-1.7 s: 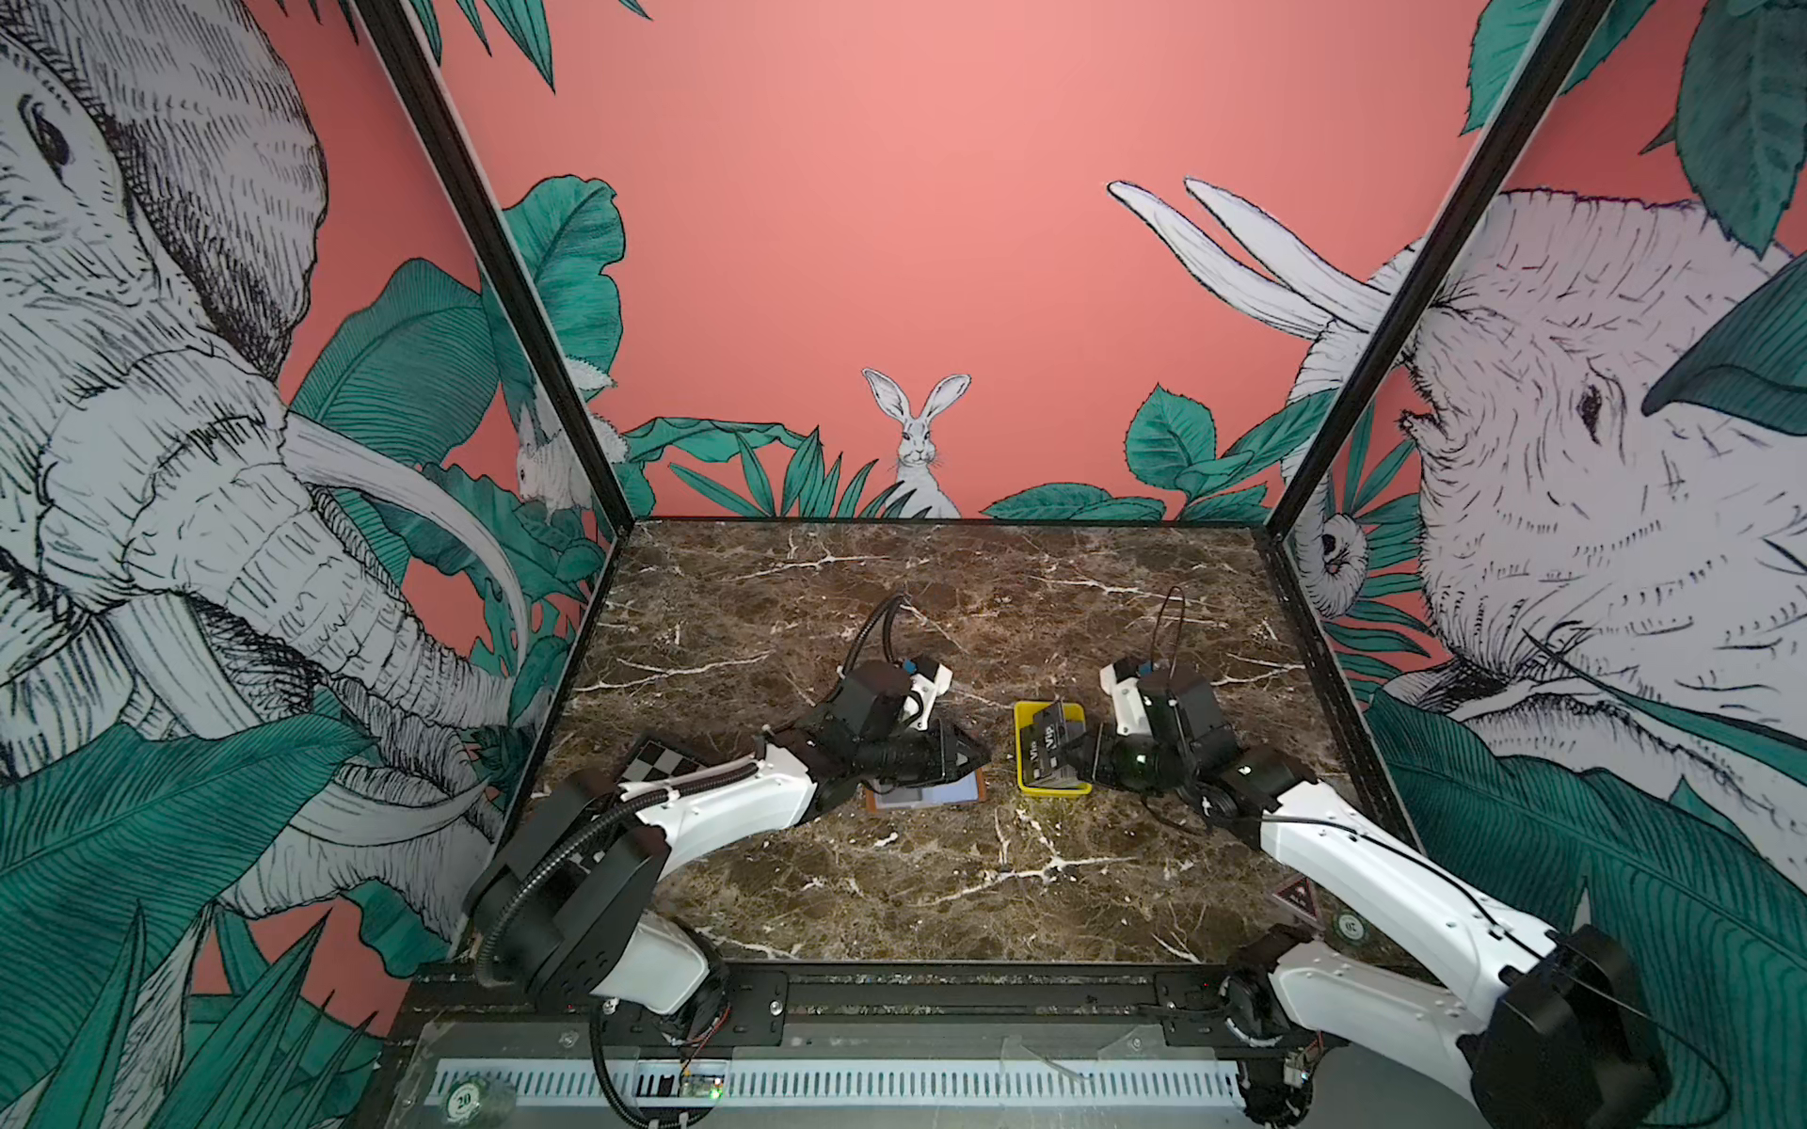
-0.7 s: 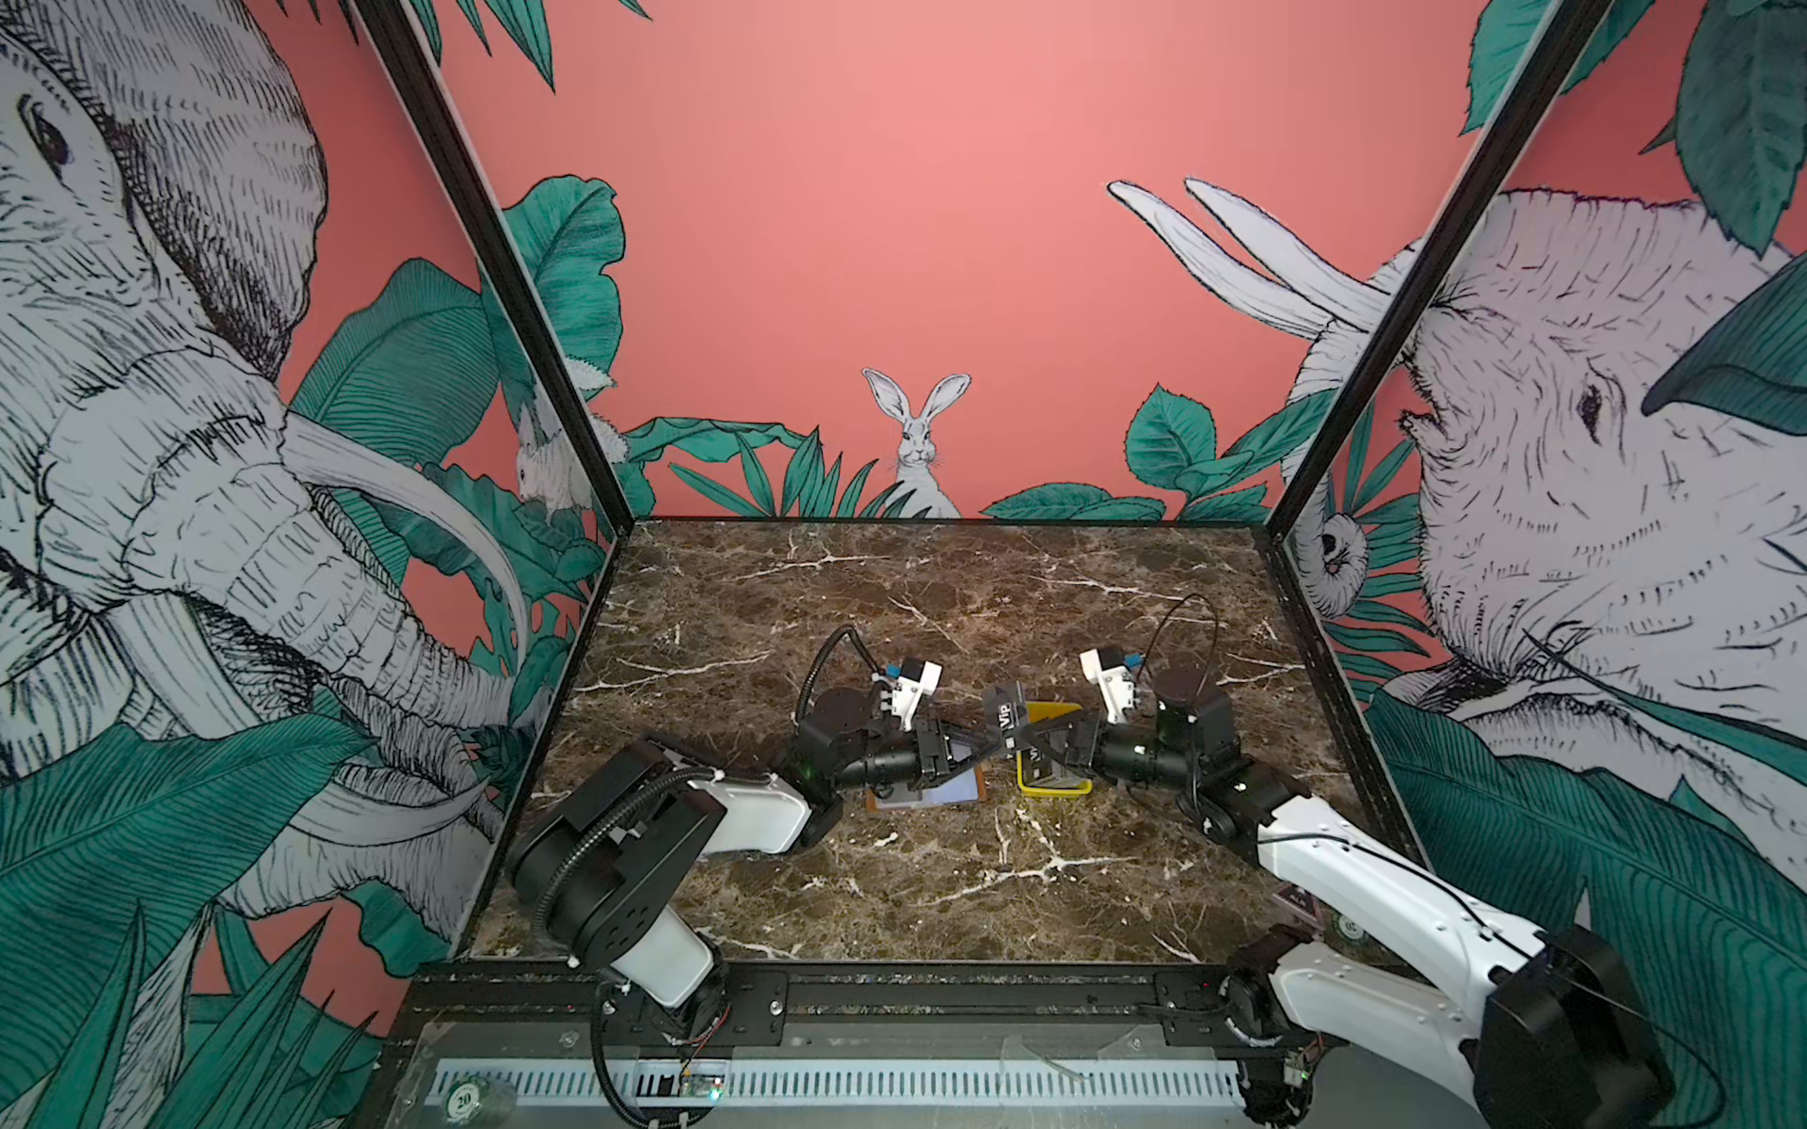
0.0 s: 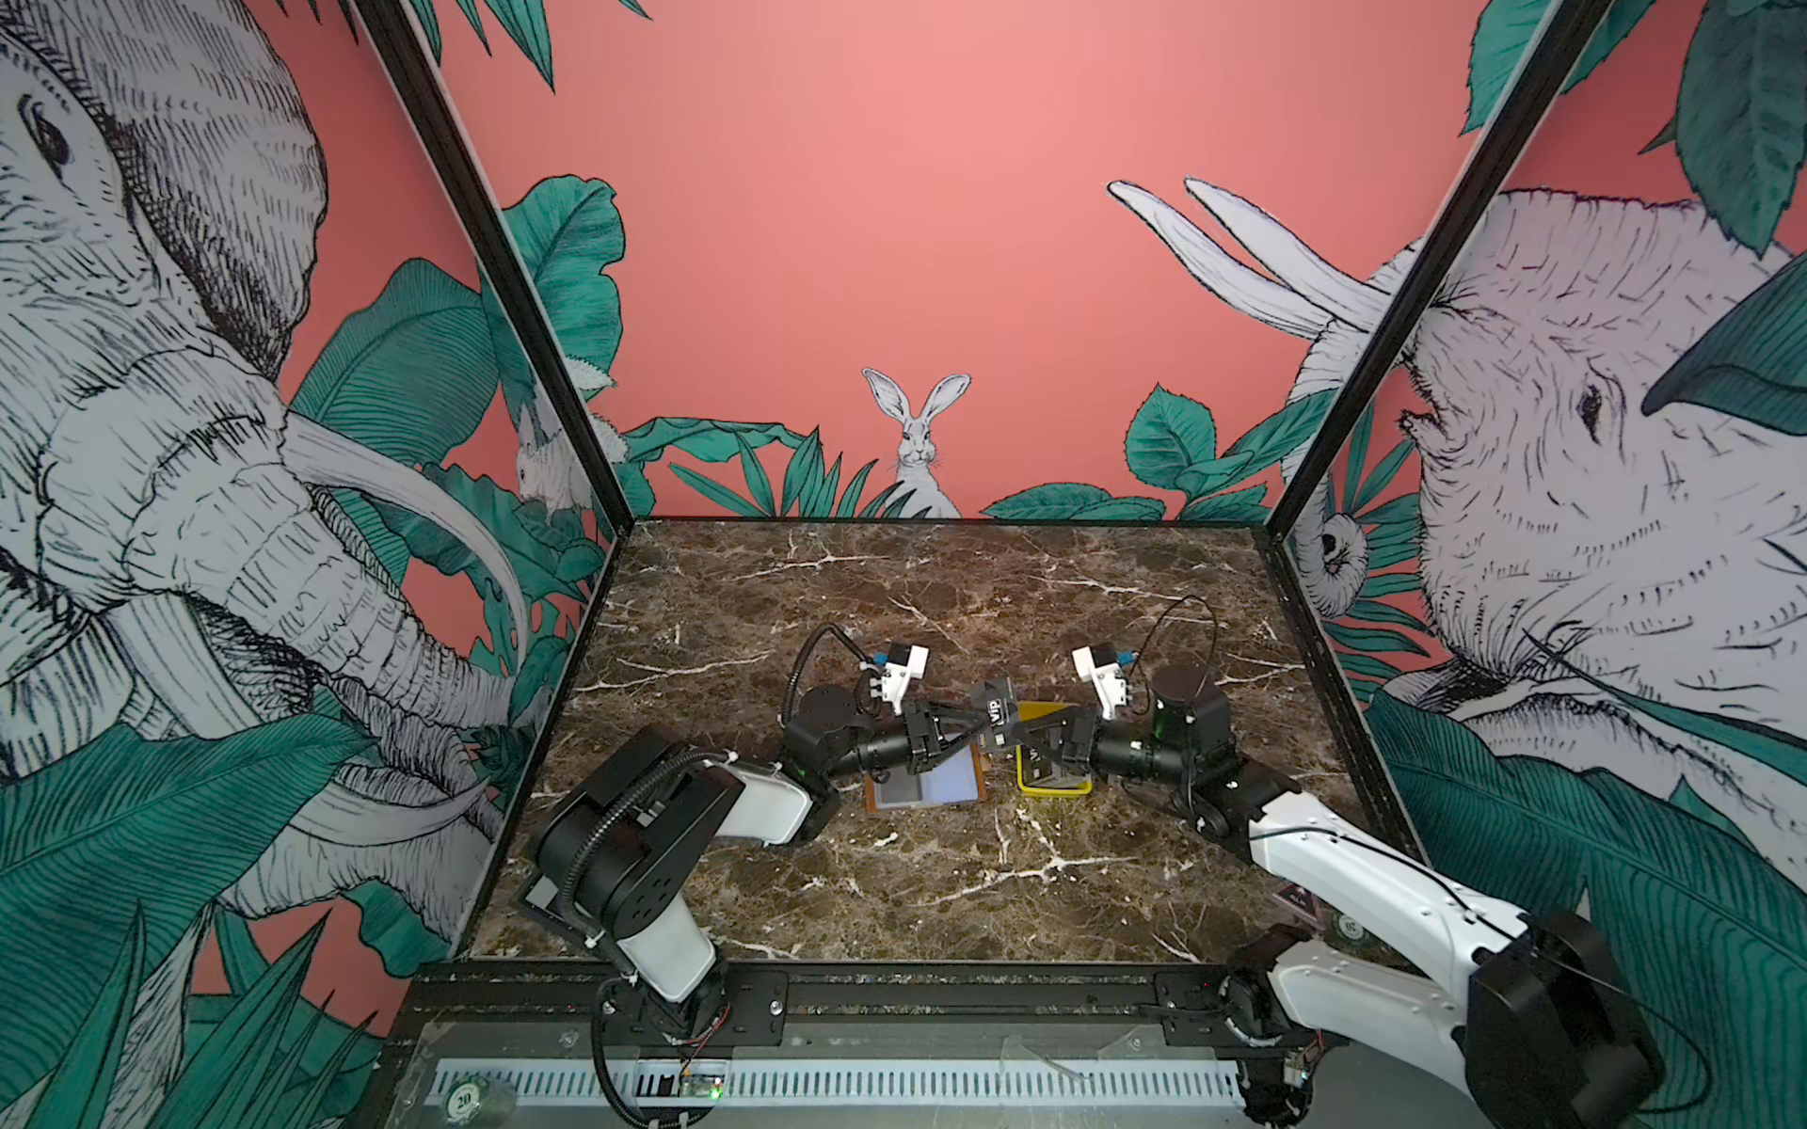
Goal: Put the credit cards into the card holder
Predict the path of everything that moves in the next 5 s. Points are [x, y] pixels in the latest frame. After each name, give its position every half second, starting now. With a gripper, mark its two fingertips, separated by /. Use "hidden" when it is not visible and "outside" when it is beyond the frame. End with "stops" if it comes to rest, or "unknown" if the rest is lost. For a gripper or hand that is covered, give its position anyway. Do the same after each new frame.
black credit card: [997, 717] [988, 724] [973, 737] [929, 776] [911, 791] [901, 798] [903, 785] [906, 773] stops
robot's left gripper: [988, 725]/[990, 722] [987, 724]/[987, 724] [967, 744]/[967, 744] [925, 782]/[925, 782] [907, 800]/[907, 800] [898, 803]/[898, 803] [900, 785]/[900, 785] [903, 774]/[903, 774] stops
robot's right gripper: [1013, 733]/[1014, 734] [1010, 736]/[1015, 741] [1006, 772]/[1024, 774] [983, 804]/[1001, 801] [968, 811]/[982, 809] [977, 804]/[989, 803] [983, 793]/[994, 793] stops

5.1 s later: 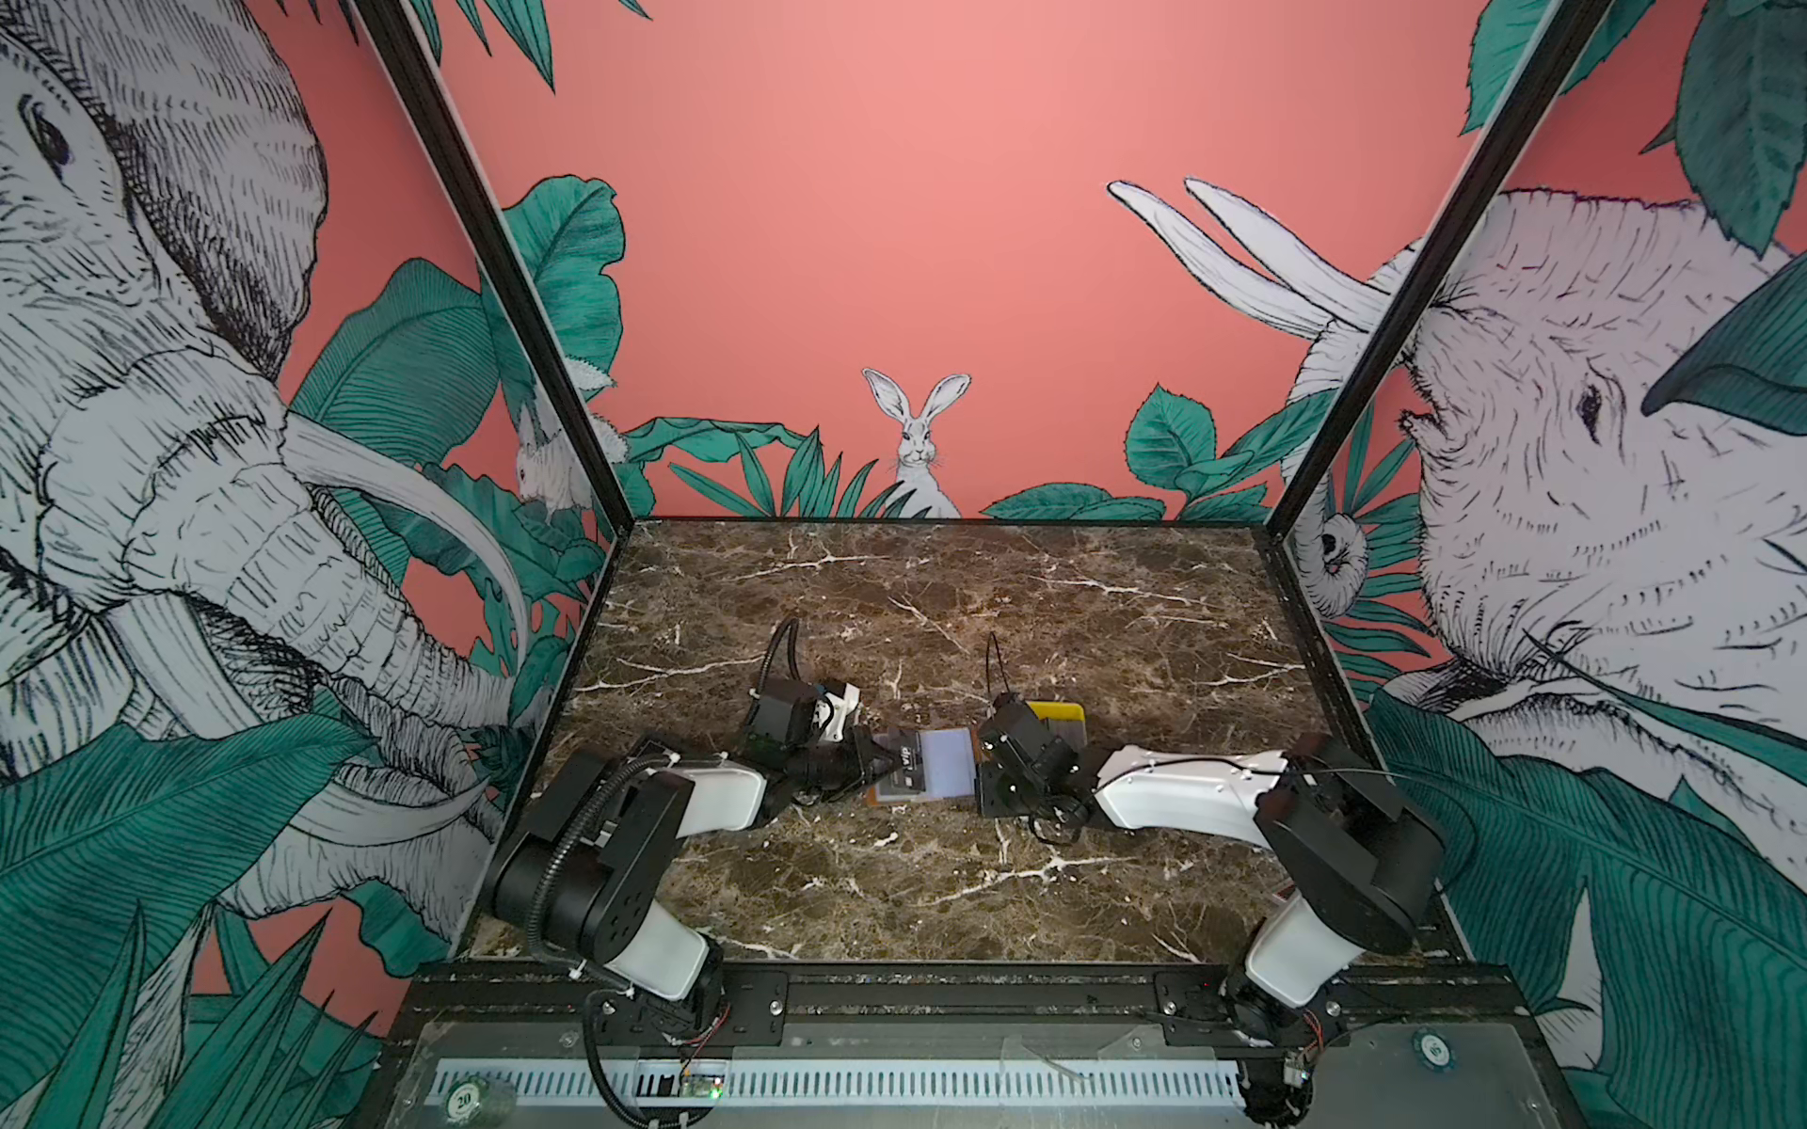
black credit card: [903, 765] [907, 765] [911, 763] [914, 760] [916, 759] [918, 759] [918, 759] [918, 759] [927, 756] stops

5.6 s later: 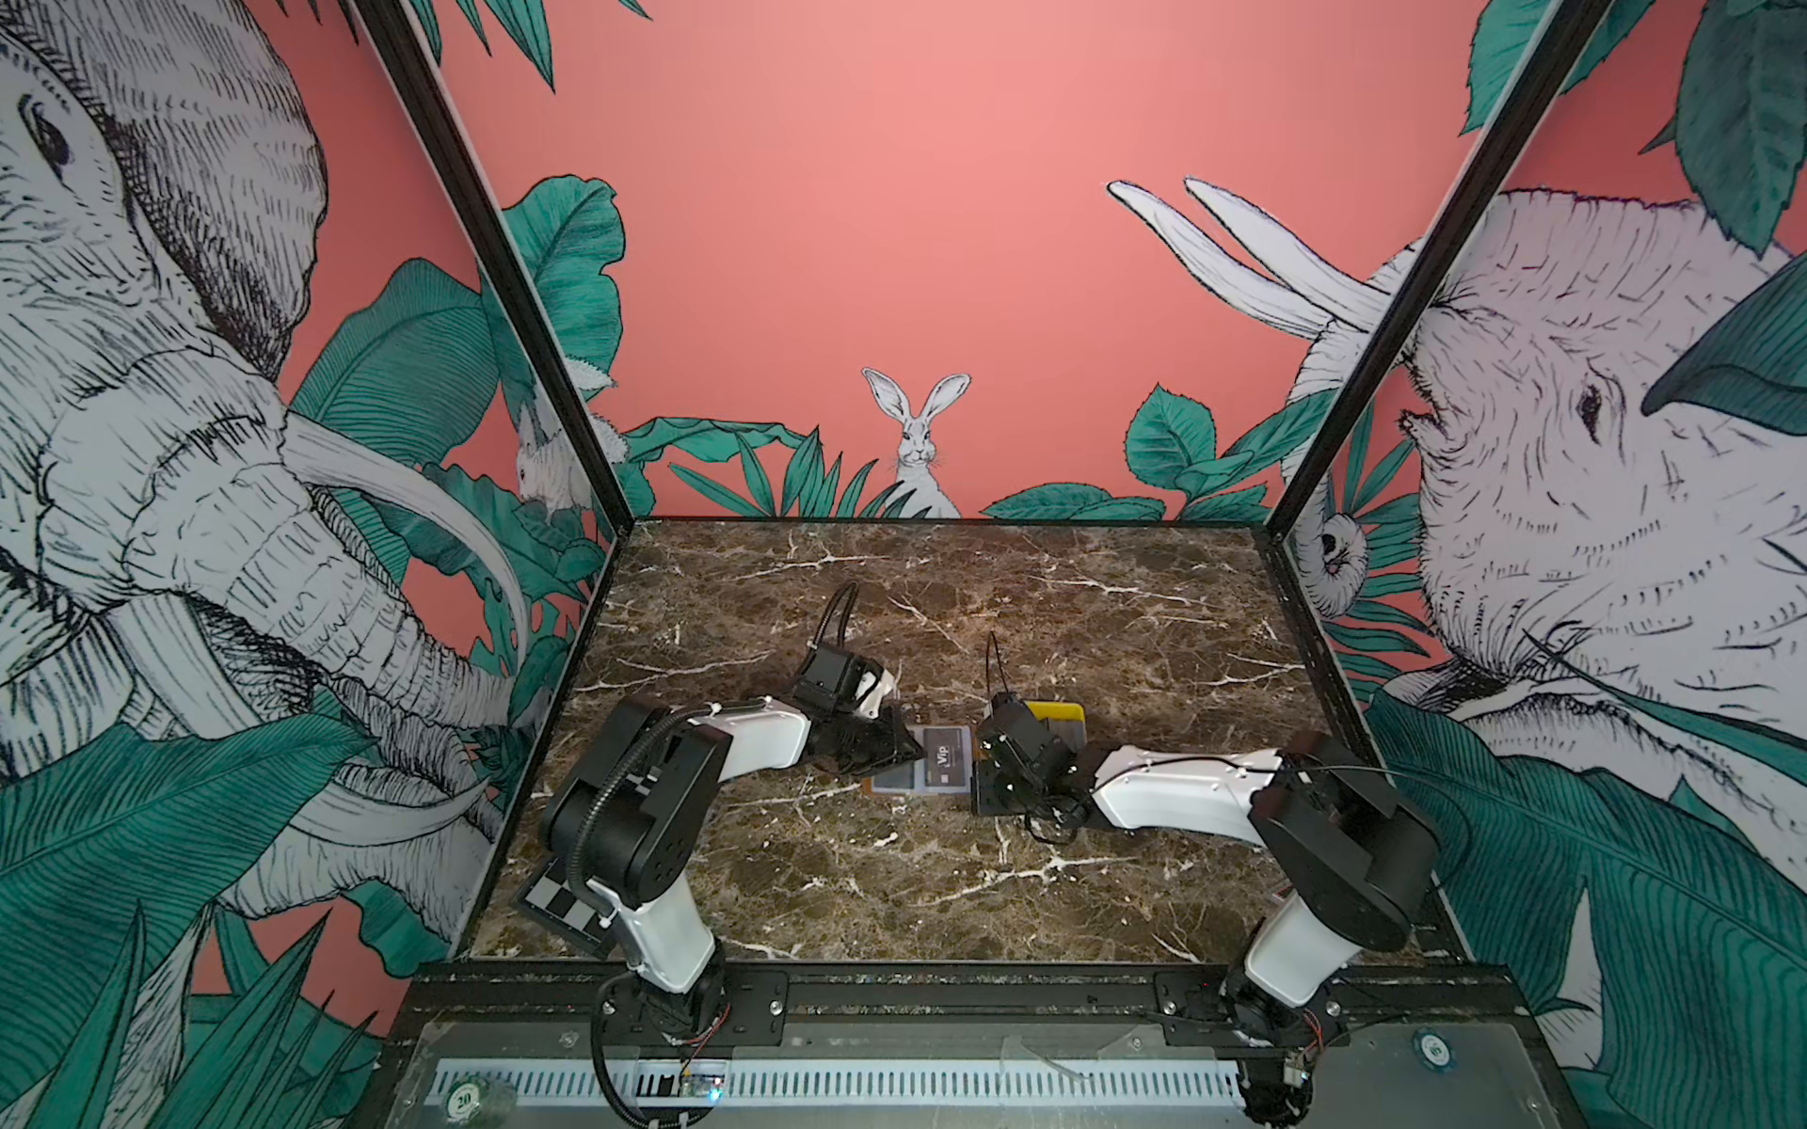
robot's left gripper: [912, 757]/[921, 753] [855, 766]/[874, 758] [857, 782]/[879, 770] [871, 778]/[891, 767] [904, 760]/[924, 753] [939, 770]/[958, 764] [946, 773]/[956, 770] [946, 774]/[955, 771] [939, 757]/[947, 755] stops

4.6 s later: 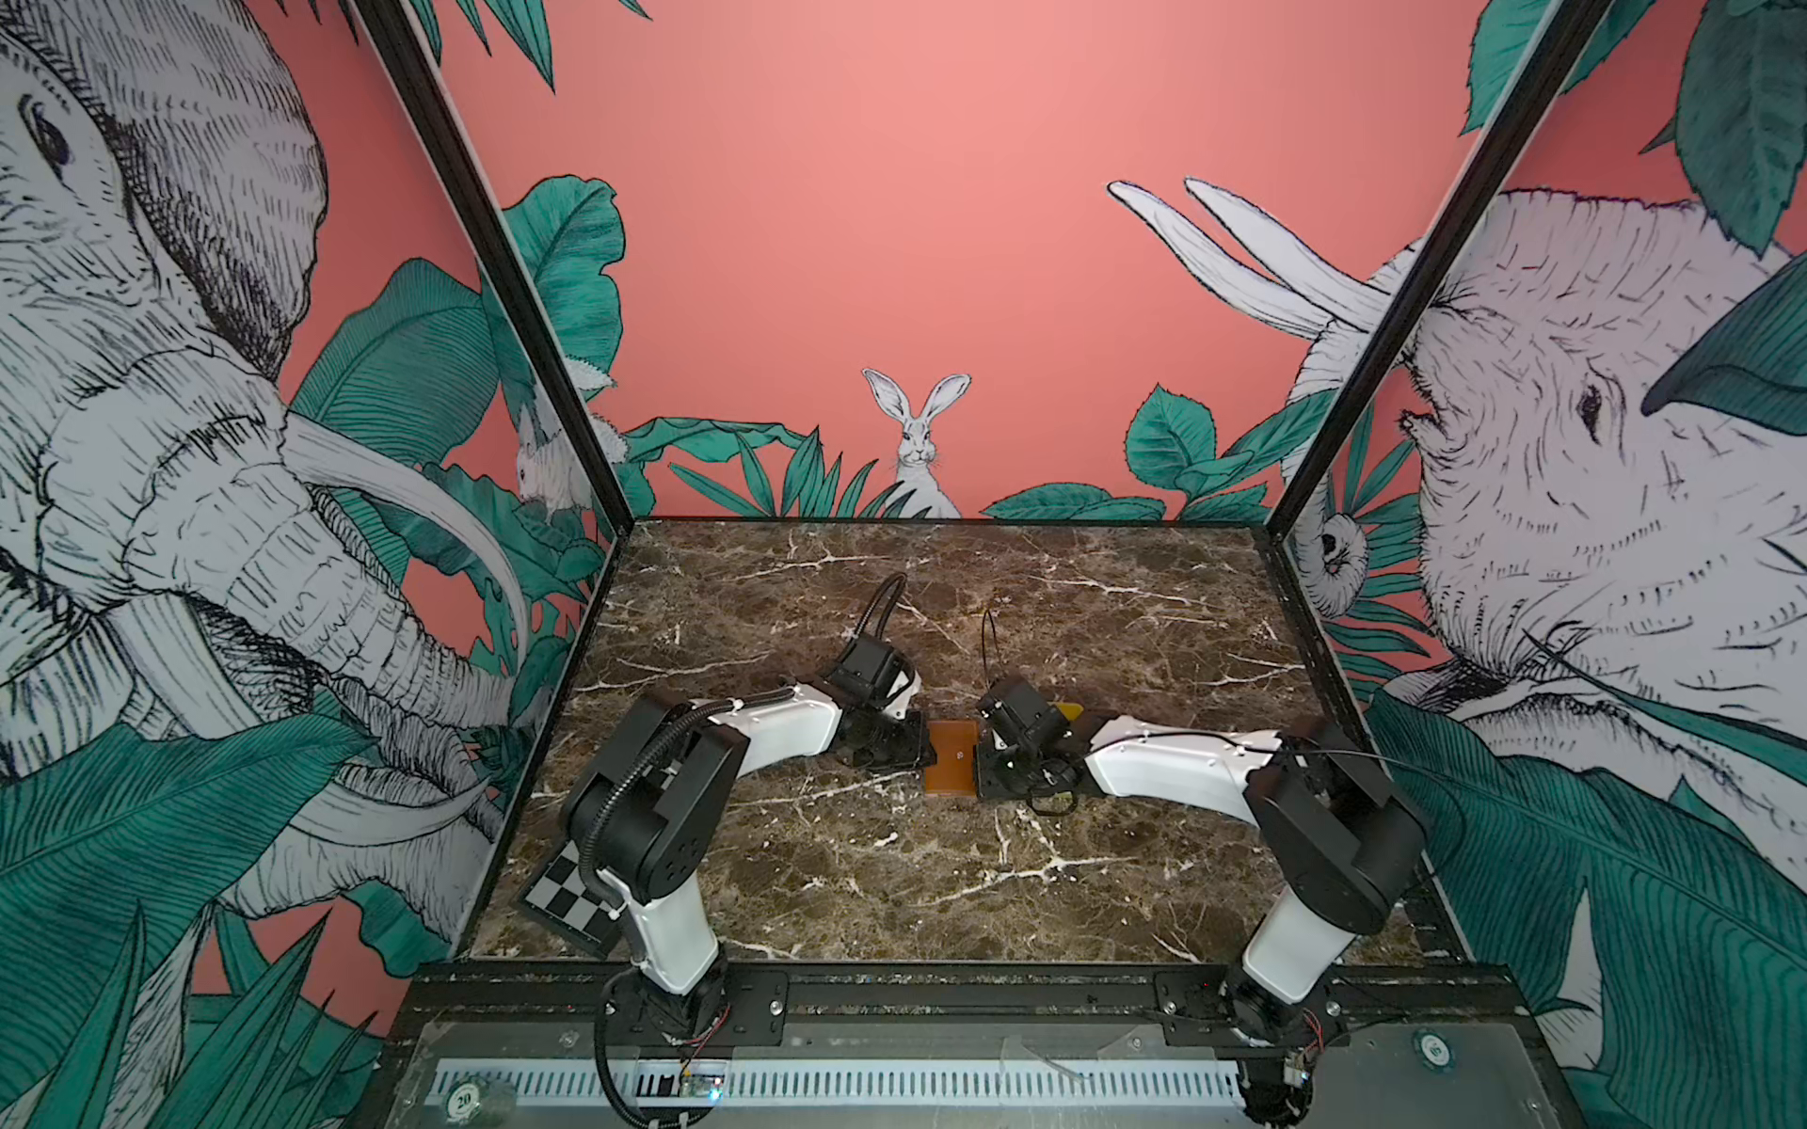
robot's right gripper: [978, 781]/[986, 781] [984, 751]/[995, 751] [976, 744]/[991, 743] [976, 747]/[987, 746] [975, 745]/[977, 745] [968, 752]/[970, 752] stops

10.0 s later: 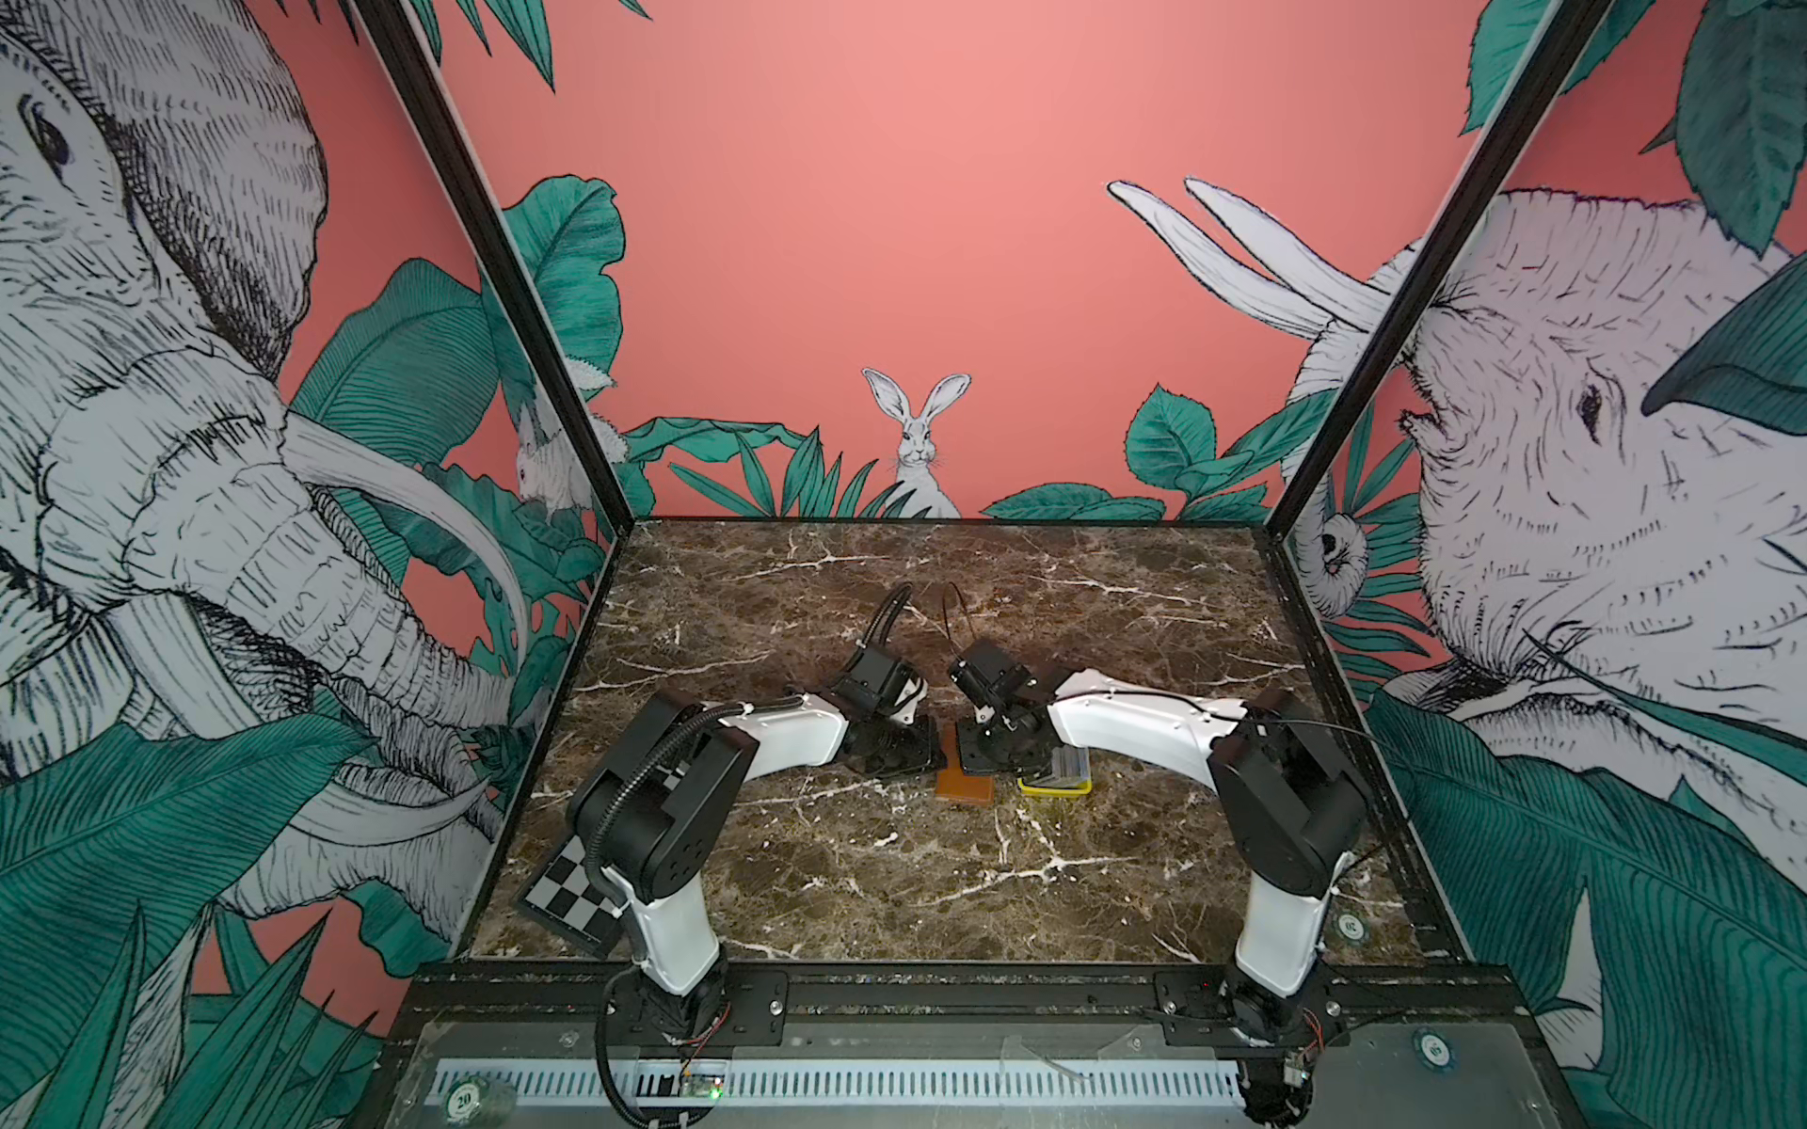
robot's left gripper: [940, 767]/[947, 766] [941, 767]/[947, 766] [943, 767]/[949, 766] [940, 768]/[949, 766] [885, 718]/[942, 712] [796, 710]/[861, 701] [718, 701]/[788, 692] [683, 700]/[751, 691] [688, 692]/[755, 689] [688, 672]/[755, 671] [695, 666]/[760, 668]
robot's right gripper: [974, 763]/[980, 762] [974, 763]/[979, 762] [980, 764]/[987, 764] [985, 744]/[1004, 741] [1033, 749]/[1090, 735] [1088, 749]/[1160, 738] [1123, 739]/[1199, 739] [1168, 713]/[1246, 721] [1187, 701]/[1263, 711] [1181, 695]/[1255, 704] [1174, 689]/[1245, 697]

